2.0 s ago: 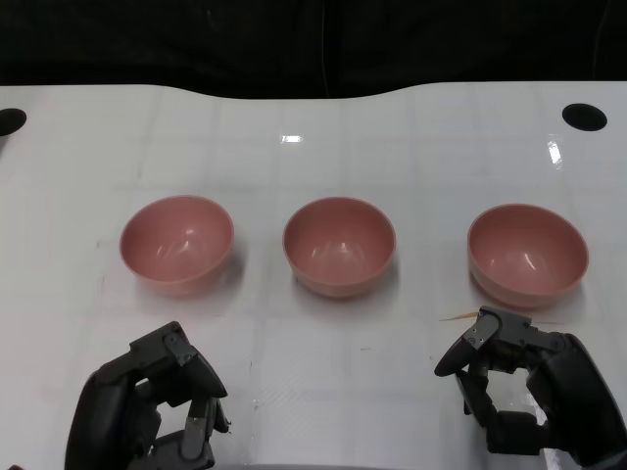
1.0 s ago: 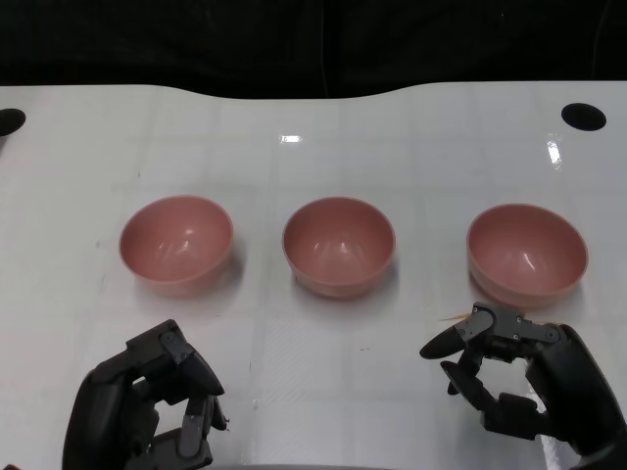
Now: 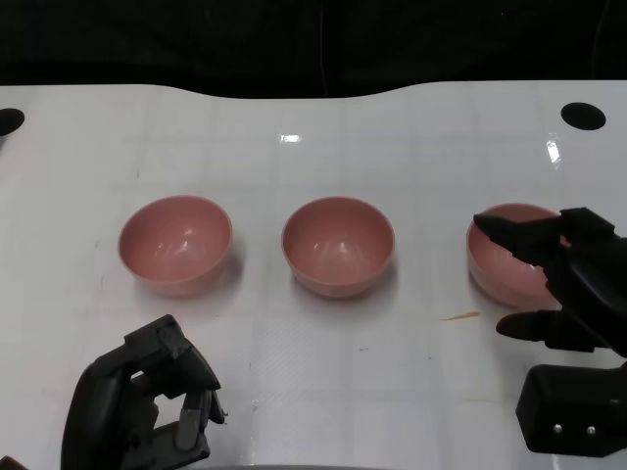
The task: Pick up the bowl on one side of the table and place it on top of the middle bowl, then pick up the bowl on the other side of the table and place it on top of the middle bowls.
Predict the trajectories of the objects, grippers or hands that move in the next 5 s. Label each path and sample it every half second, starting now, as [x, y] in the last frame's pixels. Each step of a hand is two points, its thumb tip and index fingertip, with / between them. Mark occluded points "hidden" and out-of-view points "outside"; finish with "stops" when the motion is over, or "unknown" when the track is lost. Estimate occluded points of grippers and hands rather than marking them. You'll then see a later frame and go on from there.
pink bowl: [527, 256] [527, 256] [524, 251] [517, 240] [467, 181] [382, 169] [345, 194] [339, 212] [338, 226] [338, 231] [338, 231]
left robot hand: [206, 388]/[219, 387] [208, 390]/[222, 389] [210, 390]/[225, 390] [214, 390]/[229, 390] [217, 391]/[232, 391] [219, 391]/[234, 391] [223, 392]/[238, 391] [224, 391]/[240, 390] [226, 391]/[241, 390] [224, 386]/[238, 382] [221, 377]/[232, 369]
right robot hand: [497, 326]/[474, 218] [507, 325]/[484, 230] [510, 316]/[489, 240] [502, 294]/[486, 247] [456, 242]/[444, 201] [386, 234]/[371, 193] [354, 256]/[333, 216] [344, 268]/[315, 214] [338, 275]/[299, 205] [354, 297]/[315, 226] [385, 328]/[351, 267]

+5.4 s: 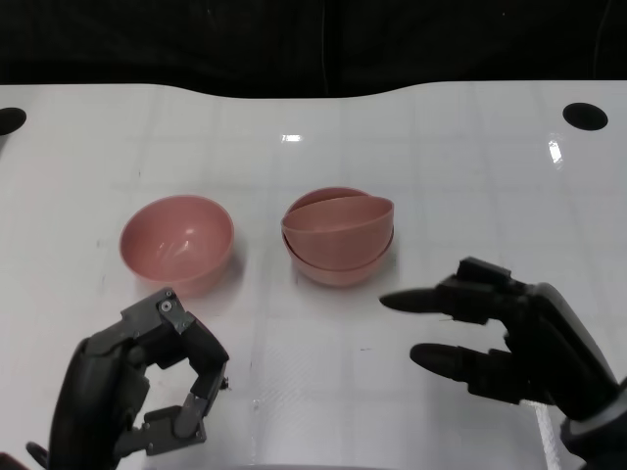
pink bowl: [338, 231] [338, 231] [338, 231] [338, 231] [338, 231] [338, 231] [357, 239] [356, 262] [336, 258] [328, 224] [327, 222]
pink bowl: [338, 237] [338, 237] [338, 237] [338, 237] [338, 237] [338, 237] [351, 240] [349, 256] [333, 256] [326, 235] [327, 236]
pink bowl: [177, 246] [177, 246] [177, 246] [177, 246] [171, 248] [166, 246] [200, 223] [228, 164] [249, 115] [289, 131] [328, 188]
left robot hand: [218, 370]/[227, 359] [216, 344]/[221, 292] [214, 319]/[215, 224] [206, 304]/[201, 219] [203, 306]/[201, 251] [204, 301]/[205, 262] [198, 270]/[207, 238] [196, 212]/[211, 186] [211, 169]/[225, 151] [244, 187]/[257, 178] [281, 236]/[293, 229]
right robot hand: [410, 352]/[380, 300] [433, 361]/[404, 334] [455, 370]/[428, 369] [463, 373]/[437, 383] [461, 372]/[435, 382] [460, 372]/[434, 382] [461, 371]/[435, 380] stops

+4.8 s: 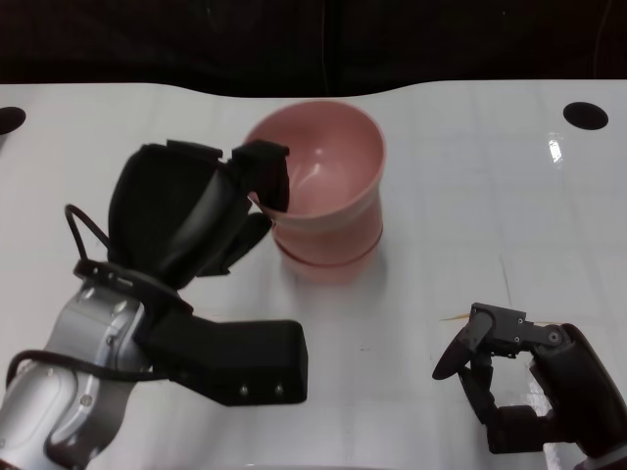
pink bowl: [327, 220] [326, 224] [324, 226] [326, 227] [323, 228] [326, 225] [327, 221] [318, 224] stops
pink bowl: [327, 235] [326, 238] [324, 240] [325, 241] [324, 243] [327, 239] [329, 233] [318, 238] stops
pink bowl: [313, 166] [330, 200] [325, 191] [326, 185] [316, 208] [319, 214] [322, 207] [307, 210] stops
left robot hand: [268, 217]/[281, 210] [285, 246]/[298, 237] [282, 237]/[294, 227] [282, 231]/[293, 222] [280, 258]/[291, 246] [289, 278]/[303, 235] [300, 281]/[315, 182] [281, 302]/[287, 183] [253, 338]/[257, 237] [228, 342]/[235, 293] [203, 346]/[213, 350]

